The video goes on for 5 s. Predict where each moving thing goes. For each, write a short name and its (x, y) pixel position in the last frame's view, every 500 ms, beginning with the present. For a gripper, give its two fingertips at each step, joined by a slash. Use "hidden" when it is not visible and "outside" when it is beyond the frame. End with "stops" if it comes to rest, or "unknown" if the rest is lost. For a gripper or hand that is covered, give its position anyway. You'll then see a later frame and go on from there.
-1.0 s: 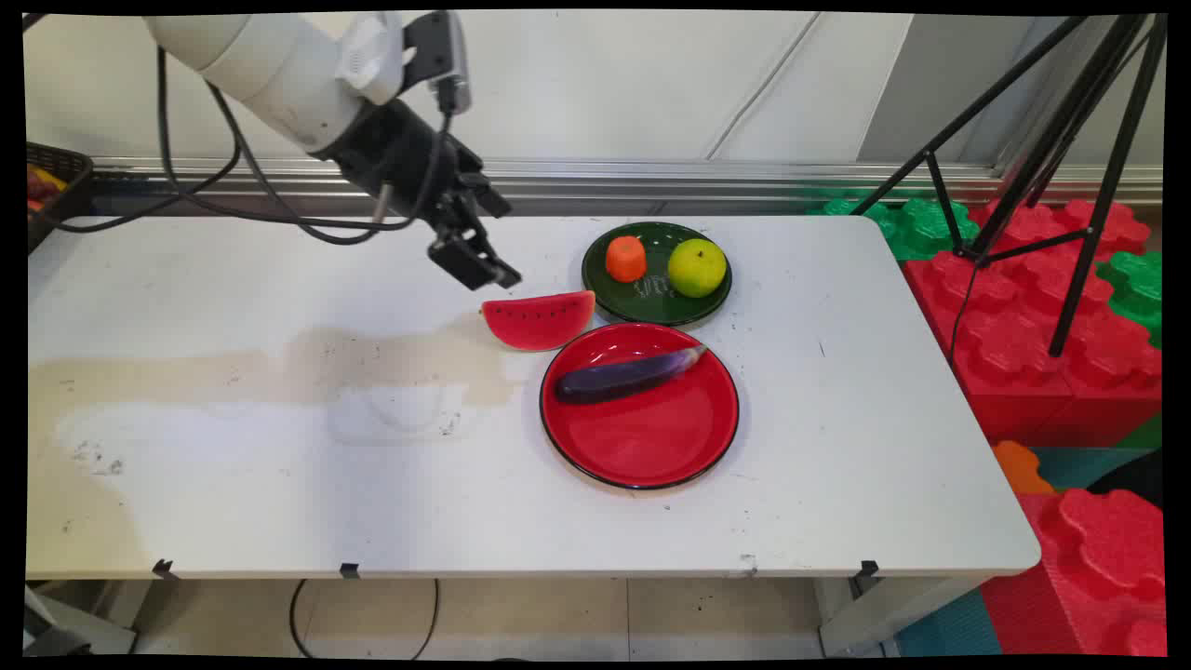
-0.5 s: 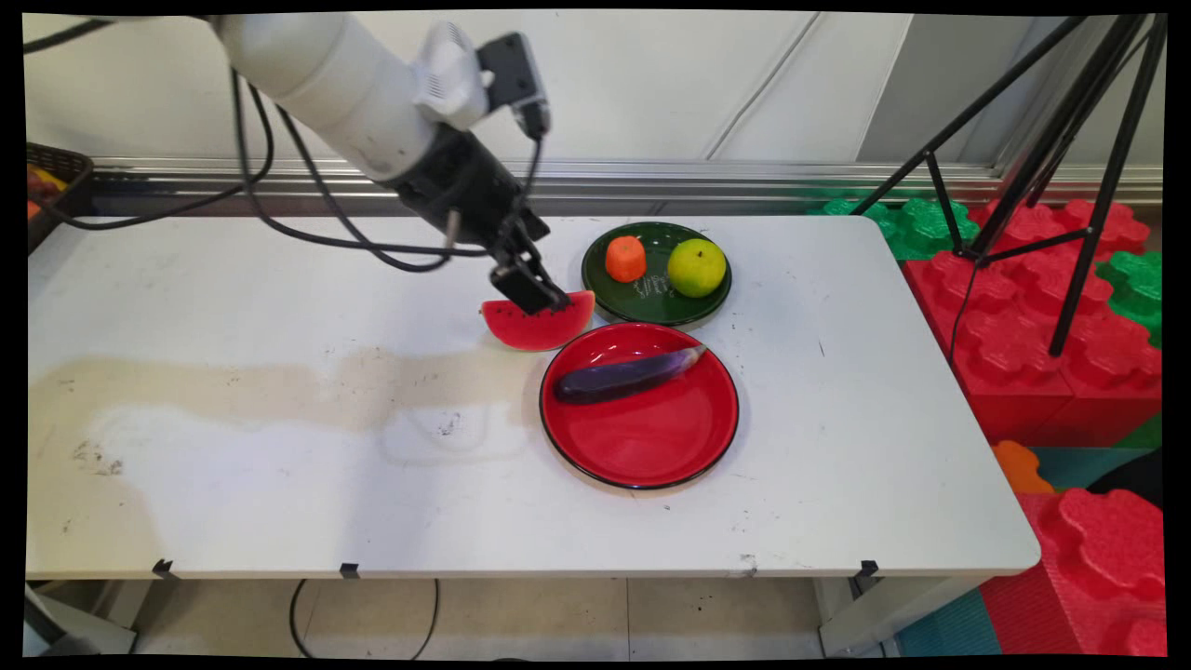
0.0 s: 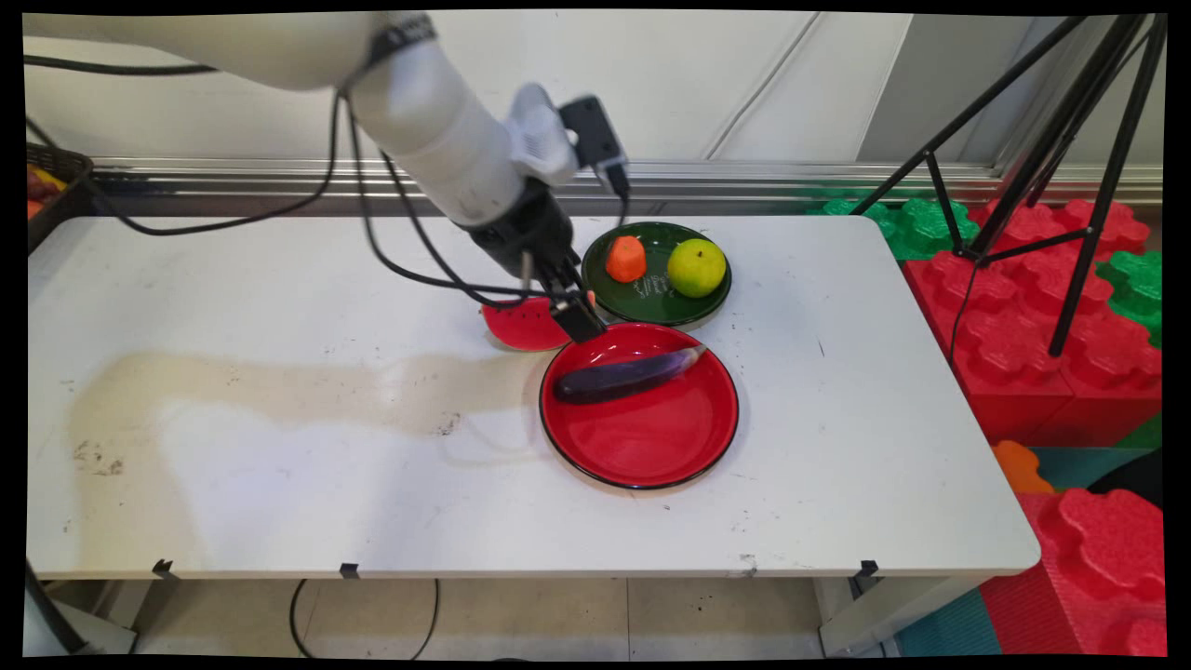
purple eggplant: (627, 378) (627, 378) (627, 378) (625, 373) (622, 367) (611, 339) (569, 290) (510, 266) (456, 253) (450, 248) (472, 256)
black robot gripper: (595, 335)/(573, 264) (611, 368)/(594, 303) (624, 394)/(609, 333) (625, 394)/(614, 347) (622, 386)/(616, 356) (611, 356)/(606, 328) (566, 309)/(558, 281) (506, 281)/(497, 255) (457, 266)/(449, 242) (457, 259)/(448, 235) (480, 266)/(470, 243)

